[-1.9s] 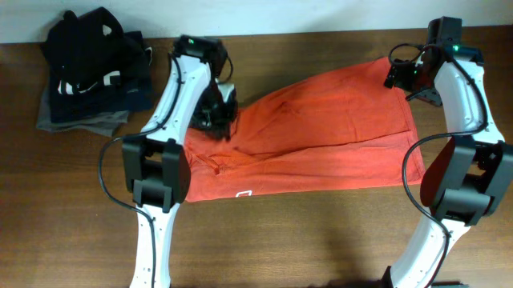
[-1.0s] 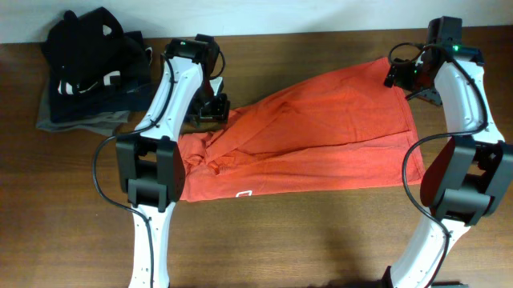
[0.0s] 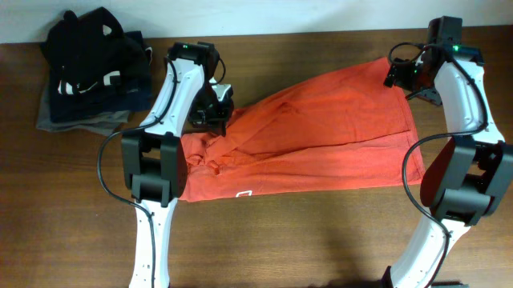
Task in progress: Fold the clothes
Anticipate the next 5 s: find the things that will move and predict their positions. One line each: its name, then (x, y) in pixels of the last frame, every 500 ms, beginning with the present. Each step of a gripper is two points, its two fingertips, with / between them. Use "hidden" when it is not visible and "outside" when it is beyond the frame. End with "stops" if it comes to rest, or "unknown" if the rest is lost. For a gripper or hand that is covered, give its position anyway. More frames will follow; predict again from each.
robot's left gripper: (224, 133)/(224, 133) (232, 125)/(233, 125) (233, 158)/(237, 158) (205, 107)/(228, 108) (216, 125)/(234, 126) (224, 131)/(227, 131) (225, 118)/(225, 118) (241, 105)/(241, 105) (248, 134)/(248, 134) (209, 149)/(221, 151) (203, 118)/(240, 120)
robot's right gripper: (389, 82)/(424, 95) (389, 82)/(424, 95) (390, 77)/(424, 90) (388, 75)/(422, 89) (388, 76)/(422, 89) (388, 76)/(422, 89) (388, 76)/(422, 89) (387, 78)/(421, 91) (388, 77)/(421, 91) (388, 65)/(421, 79) (393, 37)/(423, 53)

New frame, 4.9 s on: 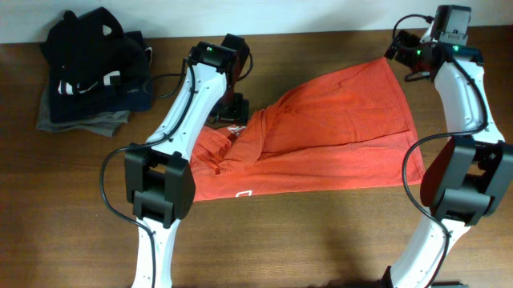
robot's right gripper: (391, 44)/(422, 61) (387, 32)/(415, 48) (373, 49)/(401, 62) (363, 61)/(392, 71) (373, 67)/(385, 70) (384, 69)/(384, 70) (396, 63)/(396, 63) (402, 102)/(406, 103) (392, 90)/(427, 99) (406, 98)/(437, 113) (390, 108)/(412, 118)

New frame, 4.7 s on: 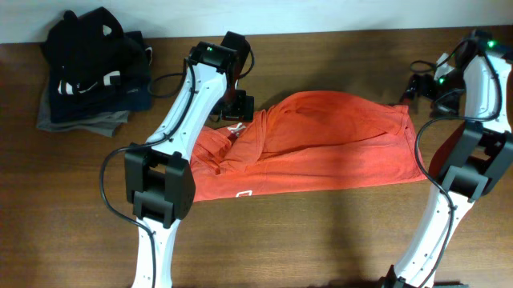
robot's left gripper: (205, 117)/(243, 120) (205, 117)/(243, 120) (206, 118)/(242, 120) (220, 127)/(247, 130) (222, 150)/(254, 151) (228, 170)/(256, 167) (242, 160)/(242, 160) (203, 155)/(203, 155) (189, 161)/(189, 161) (179, 163)/(192, 159) (203, 144)/(230, 143)
robot's right gripper: (398, 102)/(427, 115) (391, 107)/(408, 113) (393, 110)/(394, 110) (408, 98)/(409, 98) (415, 90)/(415, 90) (416, 87)/(416, 87) (416, 85)/(416, 85) (427, 81)/(427, 81) (430, 81)/(434, 81) (417, 83)/(435, 89) (371, 93)/(395, 98)

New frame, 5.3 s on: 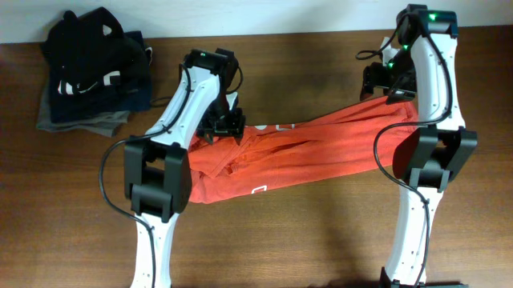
robot's left gripper: (214, 143)/(239, 143) (222, 139)/(244, 145) (235, 135)/(256, 145) (238, 142)/(248, 148) (239, 138)/(240, 139) (236, 136)/(238, 137) (236, 141)/(238, 142) (237, 145)/(240, 147) (239, 147)/(243, 149) (246, 150)/(246, 150) (235, 177)/(235, 177)

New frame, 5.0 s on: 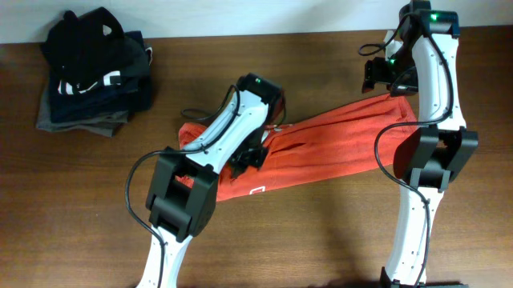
red T-shirt: (304, 149) (304, 149) (304, 149) (304, 149) (303, 148) (296, 143) (290, 138) stops
robot's left gripper: (235, 177)/(235, 177) (191, 172)/(203, 175) (220, 155)/(233, 156) (215, 155)/(225, 155) (212, 152)/(222, 151) (198, 137)/(207, 135) (184, 131)/(193, 129) (159, 104)/(168, 102) (202, 108)/(210, 107) (218, 131)/(222, 130) (201, 118)/(205, 118)
robot's right gripper: (363, 91)/(390, 95) (363, 91)/(390, 95) (367, 100)/(367, 100) (350, 123)/(350, 123) (371, 126)/(372, 127) (370, 129)/(372, 129) (372, 126)/(373, 126) (393, 115)/(401, 117) (377, 104)/(384, 107) (387, 119)/(390, 120) (393, 122)/(397, 124)

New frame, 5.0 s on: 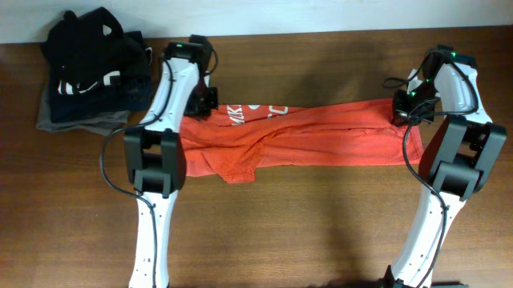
robot's left gripper: (201, 118)/(205, 118) (189, 98)/(193, 98) (163, 70)/(190, 67) (156, 73)/(189, 69) (99, 84)/(135, 69) (95, 88)/(130, 69) stops
robot's right gripper: (393, 122)/(397, 124) (402, 107)/(408, 109) (417, 82)/(437, 88) (315, 84)/(343, 82) (249, 126)/(273, 110) (217, 160)/(231, 134) (223, 162)/(233, 139) (227, 151)/(229, 145) (226, 158)/(232, 143) (228, 148)/(228, 148) (237, 132)/(237, 132)

